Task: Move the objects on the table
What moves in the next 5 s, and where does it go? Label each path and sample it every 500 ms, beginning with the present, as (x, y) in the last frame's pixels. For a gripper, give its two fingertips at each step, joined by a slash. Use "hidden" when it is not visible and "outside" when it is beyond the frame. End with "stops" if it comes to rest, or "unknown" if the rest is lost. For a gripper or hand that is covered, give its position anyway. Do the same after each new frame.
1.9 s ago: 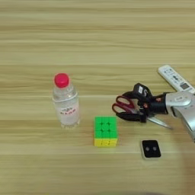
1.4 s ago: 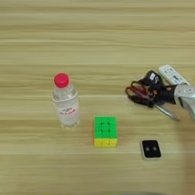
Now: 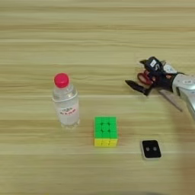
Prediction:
Rubik's cube: (106, 131) (106, 131) (106, 131) (107, 127) (115, 106) (122, 86) (129, 72) (135, 68) (129, 70) (128, 76) (128, 79)
black robot gripper: (140, 62)/(125, 81) (128, 81)/(120, 106) (117, 100)/(115, 130) (109, 111)/(111, 145) (118, 93)/(116, 120) (127, 74)/(120, 95) (135, 62)/(125, 78) (140, 60)/(129, 73) (134, 62)/(124, 76) (135, 69)/(123, 84) (135, 65)/(122, 83)

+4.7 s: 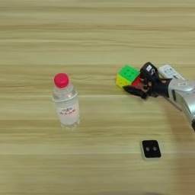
small black earring box: (151, 150) (151, 150) (151, 150) (151, 150) (151, 150) (149, 141) (146, 130) (139, 113) (119, 98) (108, 96) (106, 95)
black robot gripper: (136, 72)/(122, 87) (134, 61)/(121, 80) (133, 49)/(120, 74) (142, 91)/(143, 126) (145, 124)/(154, 162) (143, 124)/(150, 157) (140, 117)/(143, 142) (133, 104)/(131, 122) (116, 90)/(111, 105) (107, 88)/(101, 101) (106, 85)/(98, 101)

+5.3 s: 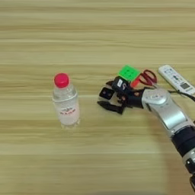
water bottle with red cap: (66, 101) (66, 101) (66, 101) (66, 101) (66, 101) (66, 101) (71, 79) (136, 64) (152, 74) (137, 89) (133, 93)
black robot gripper: (106, 83)/(97, 102) (97, 62)/(84, 90) (86, 59)/(77, 96) (74, 74)/(66, 110) (67, 82)/(59, 114) (63, 84)/(54, 111) (68, 66)/(58, 89) (136, 54)/(124, 71) (153, 63)/(141, 80) (136, 75)/(125, 96) (133, 72)/(122, 97)

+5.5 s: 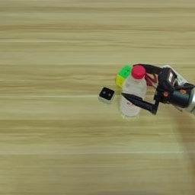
white remote control: (177, 81) (177, 81) (177, 81) (177, 81) (177, 81) (177, 81) (177, 81) (179, 79) (185, 76) (190, 73) (193, 73)
black robot gripper: (133, 66)/(121, 94) (154, 32)/(138, 61) (188, 8)/(169, 34) (189, 35)/(167, 51) (184, 51)/(164, 66) (182, 61)/(166, 75) (180, 71)/(168, 83) (181, 76)/(172, 87) (187, 74)/(180, 85) (192, 72)/(188, 82) (193, 72)/(193, 83)

